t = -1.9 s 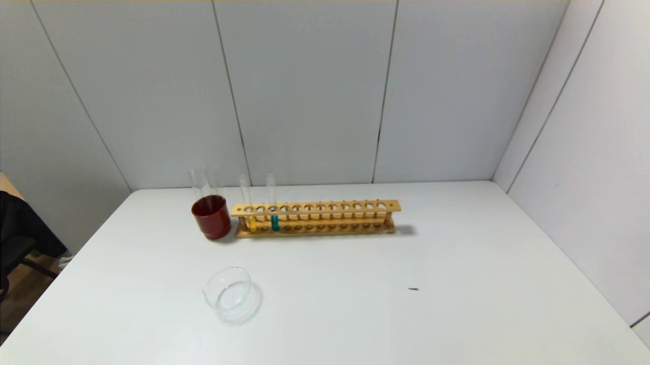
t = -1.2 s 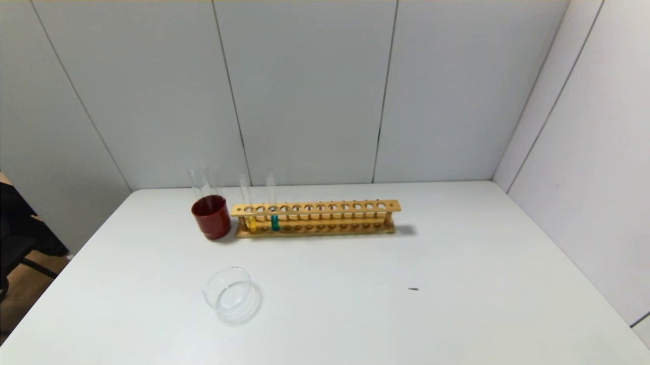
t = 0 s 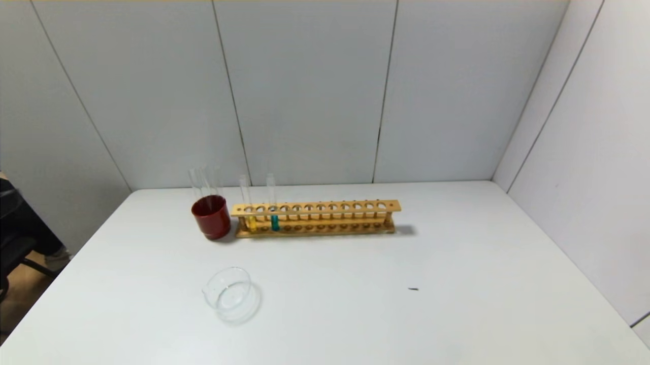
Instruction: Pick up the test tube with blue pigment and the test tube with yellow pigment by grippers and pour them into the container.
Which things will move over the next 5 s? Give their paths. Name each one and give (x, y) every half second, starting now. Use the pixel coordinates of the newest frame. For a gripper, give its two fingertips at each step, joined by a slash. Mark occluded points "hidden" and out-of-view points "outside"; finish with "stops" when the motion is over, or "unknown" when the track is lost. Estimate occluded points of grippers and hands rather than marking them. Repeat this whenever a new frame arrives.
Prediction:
test tube with yellow pigment: (248, 203) (248, 203) (248, 203) (248, 203) (248, 203) (248, 203) (246, 199) (228, 195) (200, 193) (173, 193) (172, 218)
robot's left gripper: outside/(5, 205) (125, 162)/(172, 167) (185, 180)/(221, 183) (215, 188)/(247, 192) (228, 186)/(258, 189) (243, 191)/(255, 193) (247, 191)/(252, 192) (238, 168)/(244, 169) (214, 133)/(220, 134) (179, 179)/(185, 183) (179, 209)/(185, 215)

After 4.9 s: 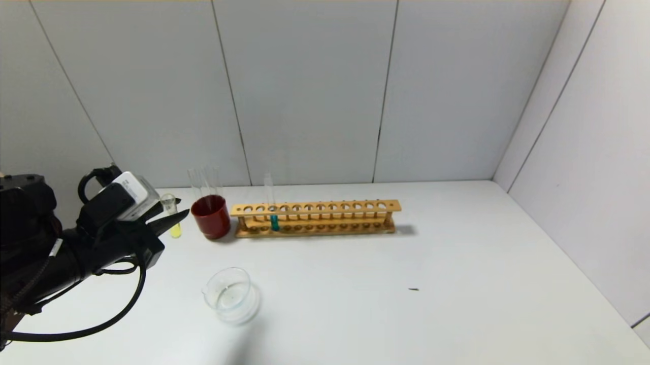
test tube with yellow pigment: (172, 216) (175, 232) (174, 247) (173, 260) (178, 257) (193, 243) (198, 242) (199, 244) (202, 242) (205, 239) (207, 236)
robot's left gripper: (178, 206)/(184, 212) (183, 228)/(188, 235) (184, 247)/(188, 255) (185, 260)/(186, 268) (190, 260)/(190, 268) (205, 246)/(205, 253) (213, 241)/(212, 247) (213, 248)/(212, 255) (215, 247)/(214, 253) (217, 244)/(215, 250) (221, 242)/(219, 248)

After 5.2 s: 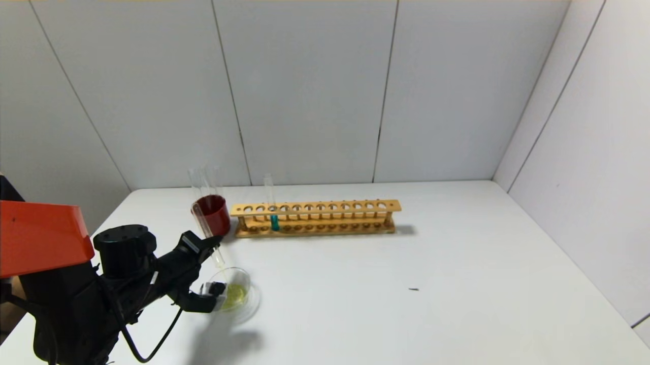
test tube with yellow pigment: (207, 235) (208, 232) (207, 229) (206, 225) (205, 223) (204, 220) (200, 201) (195, 173) (189, 145) (194, 157) (198, 173)
robot's left gripper: (221, 243)/(219, 248) (221, 240)/(218, 244) (220, 238)/(218, 243) (220, 235)/(217, 240) (220, 234)/(217, 239) (220, 232)/(217, 236) (200, 213)/(199, 219) (178, 168)/(185, 174) (172, 120)/(181, 122) (184, 141)/(193, 141) (190, 157)/(197, 157)

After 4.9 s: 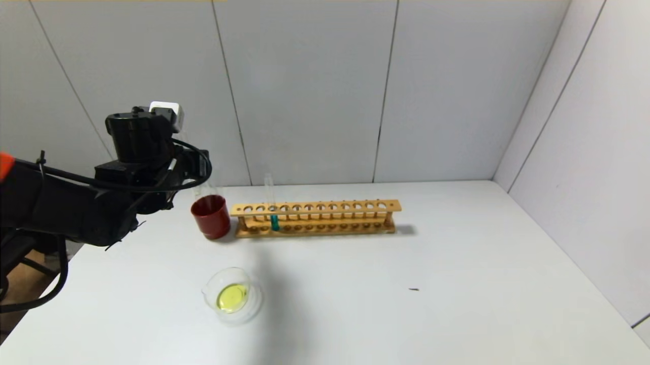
test tube with yellow pigment: (197, 166) (202, 188) (204, 198) (205, 200) (205, 201) (205, 201) (205, 201) hidden hidden hidden (205, 201)
robot's left gripper: (188, 153)/(196, 153) (196, 173)/(203, 173) (200, 182)/(207, 182) (199, 186)/(207, 186) (182, 182)/(217, 180) (172, 157)/(221, 159) (210, 158)/(259, 169) (228, 181)/(275, 195) (246, 190)/(288, 201) (258, 188)/(286, 195) (275, 192)/(280, 193)

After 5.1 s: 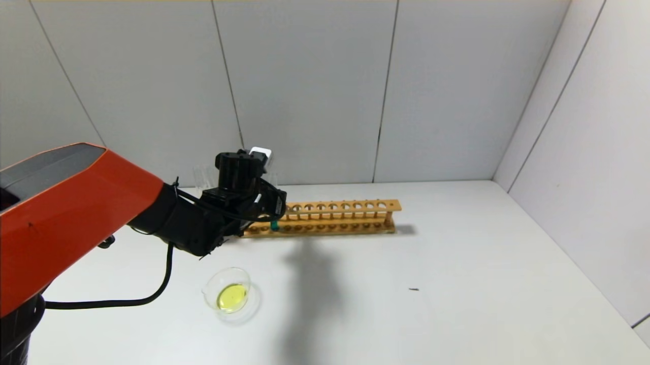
test tube with blue pigment: (273, 202) (271, 186) (252, 153) (219, 167) (201, 198) (195, 216) (197, 231) (188, 242) (195, 233) (204, 228) (209, 228)
robot's left gripper: (275, 193)/(280, 194) (273, 183)/(278, 184) (256, 146)/(262, 148) (215, 162)/(223, 165) (201, 187)/(207, 194) (197, 220)/(201, 228) (204, 228)/(206, 236) (190, 246)/(192, 254) (200, 236)/(200, 243) (207, 233)/(207, 241) (211, 236)/(210, 243)

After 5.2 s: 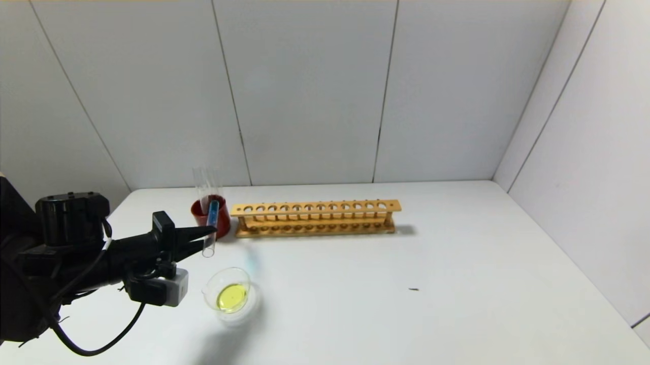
test tube with blue pigment: (211, 228) (213, 225) (211, 222) (211, 219) (217, 218) (220, 218) (220, 217) (218, 216) (218, 218) (221, 220) (223, 222)
robot's left gripper: (213, 235)/(213, 242) (216, 231)/(215, 237) (213, 231)/(212, 237) (213, 229)/(212, 234) (219, 227)/(218, 233) (222, 229)/(221, 234) (221, 224)/(219, 228) (221, 227)/(219, 231) (220, 228)/(218, 232) (221, 226)/(219, 229) (218, 232)/(216, 235)

